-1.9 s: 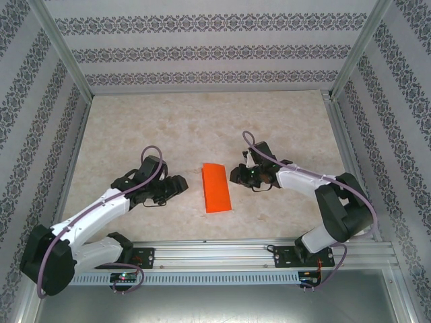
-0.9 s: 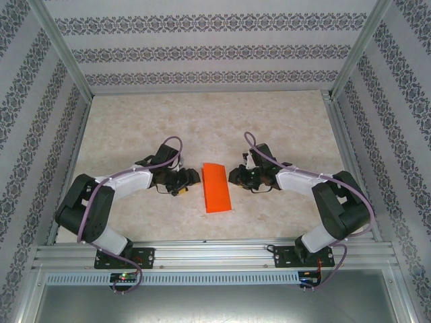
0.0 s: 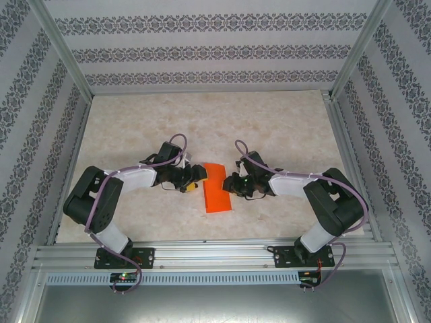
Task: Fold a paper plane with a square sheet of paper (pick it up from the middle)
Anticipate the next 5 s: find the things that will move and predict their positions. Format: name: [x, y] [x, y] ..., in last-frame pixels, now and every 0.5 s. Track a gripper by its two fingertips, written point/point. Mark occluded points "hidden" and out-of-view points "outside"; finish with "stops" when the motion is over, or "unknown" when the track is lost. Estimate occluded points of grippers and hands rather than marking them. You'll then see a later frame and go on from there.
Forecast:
robot's left gripper: [198, 186]/[208, 179] [201, 185]/[210, 179] [205, 188]/[212, 183] [210, 184]/[210, 184] [209, 185]/[209, 185] [209, 185]/[209, 185] [209, 185]/[209, 185] [198, 184]/[208, 179] [201, 207]/[206, 206] [208, 210]/[211, 209] [203, 208]/[206, 207]
robot's right gripper: [223, 188]/[227, 190] [223, 190]/[226, 192] [223, 189]/[227, 191] [227, 190]/[232, 191] [212, 209]/[226, 202] [203, 209]/[213, 198] [210, 203]/[211, 202] [220, 200]/[220, 200] [226, 197]/[226, 197] stops

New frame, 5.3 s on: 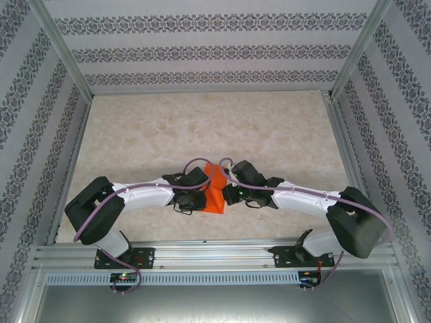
robot's left gripper: [199, 206]/[202, 206] [197, 206]/[200, 206] [197, 206]/[200, 206] [197, 206]/[200, 206] [197, 206]/[200, 206] [197, 206]/[200, 206] [197, 206]/[200, 206] [197, 206]/[200, 206] [194, 193]/[197, 192] [206, 186]/[207, 186] [212, 187]/[212, 187]

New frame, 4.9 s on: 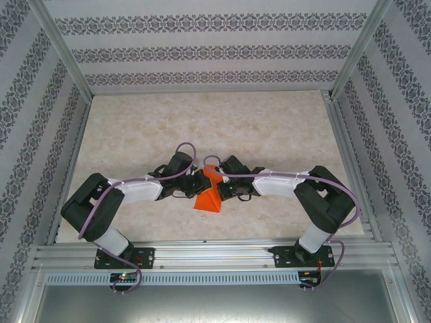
robot's right gripper: [221, 191]/[221, 191] [221, 191]/[221, 191] [220, 185]/[227, 184] [208, 198]/[209, 198] [209, 201]/[210, 201] [210, 204]/[211, 204] [210, 206]/[211, 206] [214, 211]/[216, 211] [214, 214]/[216, 214] [217, 217]/[218, 218] [211, 209]/[213, 209]

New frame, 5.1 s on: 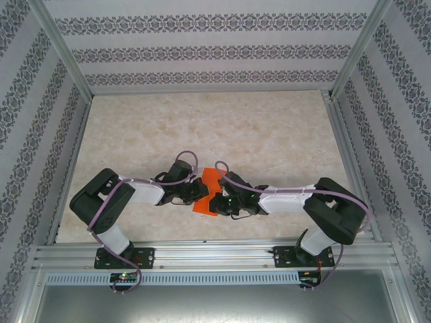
robot's left gripper: [209, 194]/[209, 194] [206, 194]/[208, 193] [208, 193]/[210, 192] [205, 193]/[207, 193] [199, 188]/[200, 187] [189, 176]/[190, 175] [202, 191]/[203, 191] [201, 194]/[201, 194] stops
robot's right gripper: [210, 209]/[212, 210] [212, 212]/[212, 212] [211, 212]/[211, 212] [212, 212]/[212, 212] [213, 212]/[213, 212] [213, 213]/[213, 213] [212, 213]/[212, 213] [209, 208]/[209, 208] [204, 203]/[204, 203] [205, 200]/[205, 200] [206, 206]/[207, 206]

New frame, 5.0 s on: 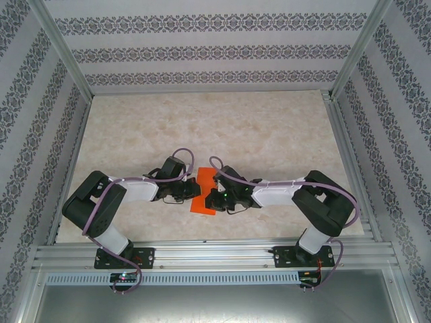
orange folded paper: [206, 191] [206, 191] [205, 191] [204, 192] [203, 192] [203, 193] [202, 194] [202, 194] [200, 193] [204, 193] [216, 190]
robot's left gripper: [200, 193]/[201, 193] [200, 193]/[201, 193] [200, 193]/[200, 193] [198, 195]/[198, 195] [198, 195]/[198, 195] [198, 195]/[198, 195] [197, 197]/[197, 196] [197, 197]/[197, 197] [196, 197]/[196, 197] [193, 197]/[194, 197] [180, 192]/[184, 191]
robot's right gripper: [206, 206]/[207, 206] [210, 211]/[210, 211] [211, 213]/[211, 214] [215, 205]/[216, 205] [222, 201]/[224, 202] [221, 203]/[227, 205] [211, 202]/[217, 205] [210, 203]/[214, 205] [204, 198]/[209, 200] [203, 200]/[205, 201] [208, 197]/[208, 197]

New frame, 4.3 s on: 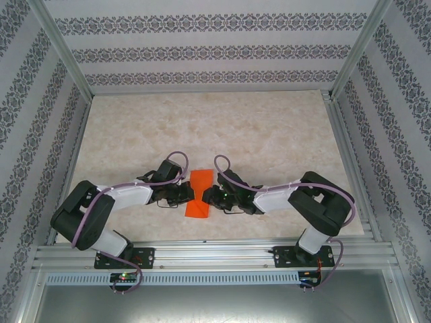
orange folded paper: [199, 194] [211, 191] [223, 188] [235, 187] [243, 169] [230, 167] [216, 180] [203, 182] [201, 173] [229, 166] [218, 184]
robot's left gripper: [194, 198]/[194, 198] [188, 191]/[190, 191] [166, 195]/[172, 194] [157, 199]/[166, 196] [146, 200]/[158, 194] [139, 196]/[152, 189] [130, 190]/[146, 180] stops
robot's right gripper: [203, 199]/[207, 200] [204, 200]/[204, 200] [218, 190]/[218, 190] [237, 196]/[237, 196] [243, 177]/[243, 177] [237, 172]/[237, 172] [218, 183]/[218, 183] [204, 189]/[207, 188] [200, 185]/[201, 185] [237, 169]/[239, 169] [211, 189]/[217, 186]

